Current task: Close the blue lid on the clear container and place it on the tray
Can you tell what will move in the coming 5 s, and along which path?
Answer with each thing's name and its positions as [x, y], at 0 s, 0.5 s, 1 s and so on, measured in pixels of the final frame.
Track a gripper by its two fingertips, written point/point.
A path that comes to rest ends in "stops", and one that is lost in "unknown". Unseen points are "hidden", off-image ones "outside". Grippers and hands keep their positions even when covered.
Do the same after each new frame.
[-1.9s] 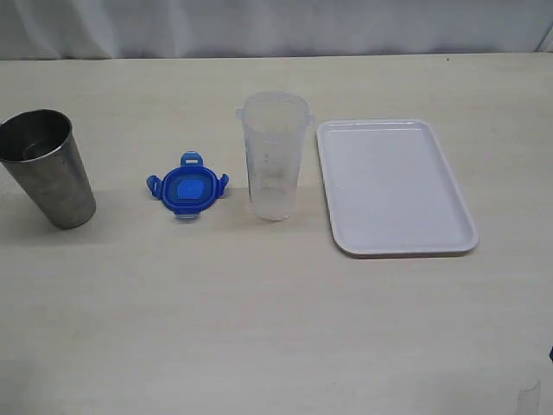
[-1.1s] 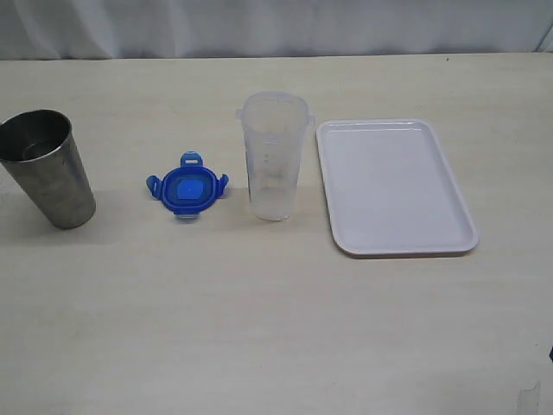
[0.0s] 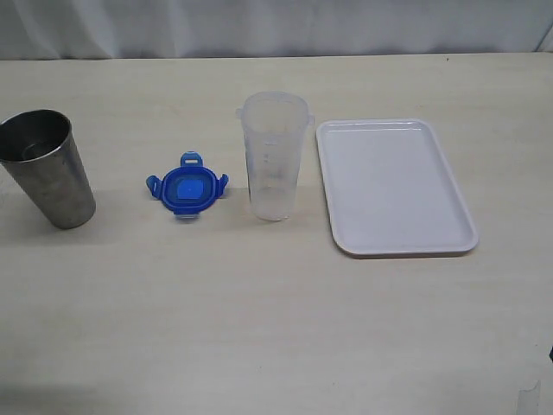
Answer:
stainless steel cup: [49, 168] [49, 168] [49, 168] [49, 168] [49, 168] [49, 168] [51, 167] [57, 168] [62, 161] [54, 121] [124, 62]
robot's left gripper: outside outside/[30, 151] outside/[72, 171] [15, 168]/[88, 175] [25, 167]/[96, 173] [33, 150]/[102, 158] [33, 150]/[102, 158] [42, 153]/[95, 160] [55, 154]/[106, 165] [41, 102]/[96, 115] [122, 28]/[174, 46]

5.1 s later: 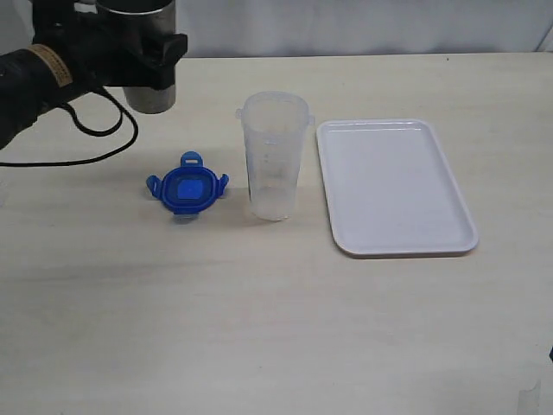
stainless steel cup: [143, 51] [200, 61] [216, 58] [227, 55] [233, 52] [237, 50] stops
robot's left gripper: [141, 19]/[193, 39] [193, 44]/[241, 66] [215, 32]/[260, 60] [226, 31]/[267, 72] [229, 25]/[264, 78] [230, 19]/[260, 80] [231, 16]/[258, 80] [228, 12]/[255, 77] [227, 7]/[253, 73] stops

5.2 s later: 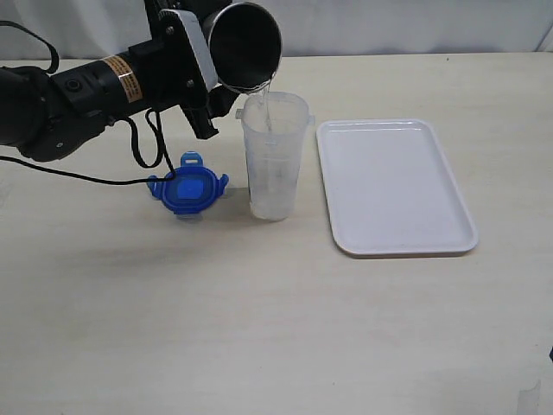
stainless steel cup: [238, 47] [238, 47] [235, 48] [197, 47] [131, 41] [129, 45] [138, 51] [139, 55] [139, 60] stops
robot's left gripper: [230, 5]/[251, 73] [231, 5]/[251, 73] [229, 10]/[249, 77] [184, 17]/[233, 53] [104, 28]/[155, 36] [118, 25]/[164, 34] [130, 41]/[173, 49] [129, 47]/[171, 53] [128, 49]/[170, 53] [123, 65]/[173, 71] [124, 75]/[178, 85]

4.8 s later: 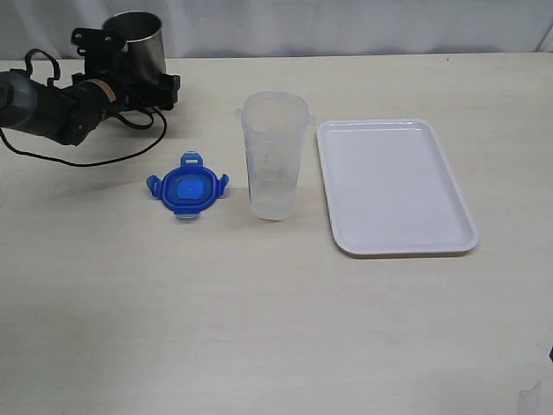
robot's left gripper: [125, 71]/[178, 80] [115, 77]/[171, 87] [105, 92]/[163, 102] [70, 84]/[138, 91] [22, 152]/[101, 158] [88, 130]/[160, 140] [103, 133]/[141, 136] [101, 151]/[139, 154] [148, 172]/[181, 174] [142, 172]/[174, 177] [145, 184]/[177, 187]

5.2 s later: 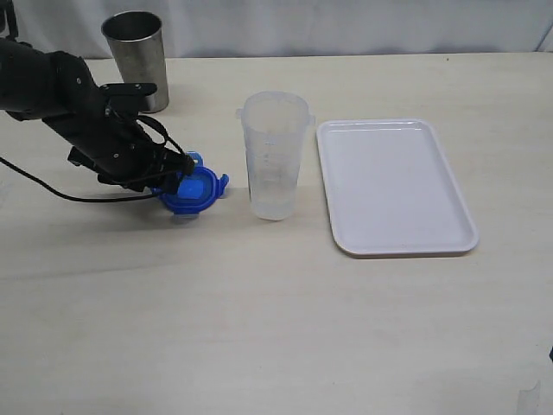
blue lid with clips: [188, 188] [188, 188] [188, 188] [188, 188] [184, 190] [180, 192] [168, 158] [200, 92] [241, 56] [268, 51] [271, 55]
robot's left gripper: [146, 183]/[178, 186] [146, 183]/[178, 186] [144, 182]/[164, 182] [147, 183]/[166, 183] [156, 182]/[158, 182] [153, 182]/[155, 182] [146, 137]/[148, 137] [179, 58]/[181, 59] [249, 33]/[250, 36] [253, 20]/[254, 23] [260, 28]/[261, 32]

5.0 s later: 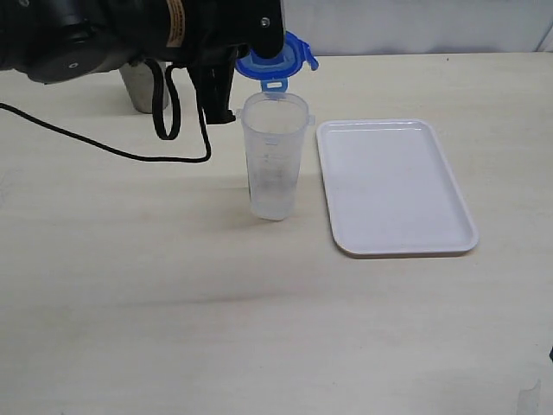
blue lid with clips: [271, 55] [276, 70] [280, 70] [279, 70] [279, 69] [280, 67] [279, 70] [286, 74] [289, 81] [283, 85] hidden
robot's left gripper: [260, 28]/[261, 32] [269, 44]/[269, 47] [269, 43]/[269, 47] [274, 40]/[274, 44] [274, 39]/[274, 43] [274, 38]/[274, 41] [269, 42]/[269, 46] [275, 55]/[275, 58] [278, 68]/[278, 72] [281, 83]/[281, 86] [274, 99]/[274, 102]

